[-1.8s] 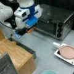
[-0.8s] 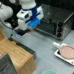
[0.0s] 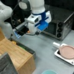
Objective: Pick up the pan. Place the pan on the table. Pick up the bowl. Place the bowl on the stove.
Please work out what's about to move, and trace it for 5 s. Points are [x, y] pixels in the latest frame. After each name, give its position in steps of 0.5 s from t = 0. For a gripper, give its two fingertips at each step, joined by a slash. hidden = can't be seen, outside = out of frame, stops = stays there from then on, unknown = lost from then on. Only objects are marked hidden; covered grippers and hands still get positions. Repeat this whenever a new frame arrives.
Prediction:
gripper: [39, 34]/[46, 29] [42, 37]/[49, 31] [46, 41]/[53, 36] [49, 42]/[57, 37] [51, 42]/[58, 37] [52, 42]/[59, 37] [51, 44]/[58, 39] [52, 46]/[59, 41] [52, 47]/[58, 41] [52, 49]/[58, 43] [52, 49]/[58, 44]

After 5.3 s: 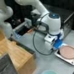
pink pan with white handle: [66, 52] [66, 52] [66, 52] [66, 52] [66, 52] [66, 52] [65, 53] [65, 53] [64, 52] [62, 51] [59, 50]
gripper: [52, 49]/[58, 44] [52, 49]/[58, 44] [52, 49]/[58, 43] [52, 49]/[57, 43] [51, 49]/[57, 43] [52, 48]/[56, 44] [54, 47]/[55, 45] [53, 47]/[55, 45] [52, 45]/[53, 44] [49, 44]/[51, 43] [47, 43]/[48, 42]

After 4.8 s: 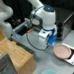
pink pan with white handle: [61, 51] [56, 49] [48, 46] [41, 44] [38, 44] [39, 46] [40, 48] [41, 49] [41, 49] stops
gripper: [48, 44]/[49, 43] [44, 42]/[45, 41] [36, 39]/[38, 38] [30, 37]/[31, 36] [28, 37]/[29, 36] [28, 39]/[30, 37] [32, 42]/[33, 41] [32, 42]/[33, 41] [31, 42]/[34, 40] [29, 44]/[35, 39] [29, 44]/[35, 39]

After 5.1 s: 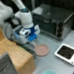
gripper: [29, 44]/[36, 39] [30, 42]/[36, 37] [31, 38]/[38, 33] [33, 34]/[40, 29] [32, 36]/[39, 31] [31, 45]/[39, 38] [35, 55]/[43, 46] [39, 66]/[48, 55] outside/[52, 68] outside outside

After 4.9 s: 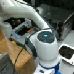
teal bowl with orange food: hidden hidden [50, 73] [50, 73] [50, 73] [49, 73] [48, 73] [48, 73] [49, 73] [52, 72] [60, 67]

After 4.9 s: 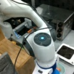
teal bowl with orange food: [56, 70] [68, 60] [72, 58] hidden hidden [68, 52] [68, 52] [68, 51] stops
gripper: outside [61, 67]/[61, 67] [65, 62]/[65, 62] [66, 58]/[66, 57] [66, 56]/[66, 55] [62, 56]/[62, 56] [61, 55]/[61, 55] [61, 55]/[62, 55] [59, 56]/[63, 53] [58, 57]/[65, 51] [57, 56]/[65, 50]

